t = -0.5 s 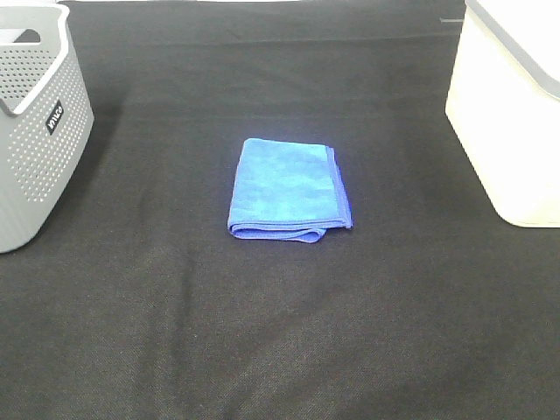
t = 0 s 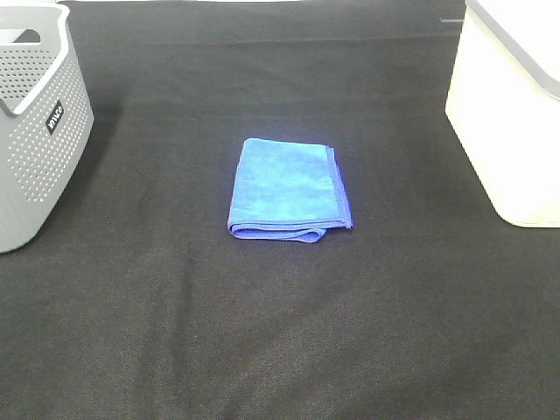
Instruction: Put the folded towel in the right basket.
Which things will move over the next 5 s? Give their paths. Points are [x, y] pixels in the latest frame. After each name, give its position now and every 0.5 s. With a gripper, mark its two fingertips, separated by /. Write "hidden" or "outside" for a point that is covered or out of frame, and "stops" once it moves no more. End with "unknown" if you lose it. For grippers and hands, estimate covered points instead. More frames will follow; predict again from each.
black robot gripper: outside outside outside outside outside outside outside outside [336, 94]/[394, 129] [301, 123]/[361, 155] [261, 156]/[323, 184]

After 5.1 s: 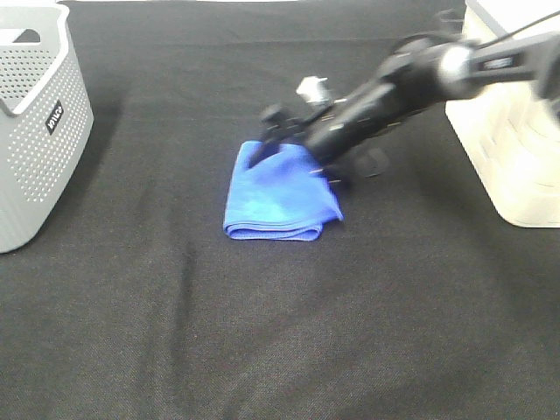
folded blue towel: [281, 191] [370, 130] [459, 69] [543, 12] hidden hidden hidden hidden hidden hidden hidden

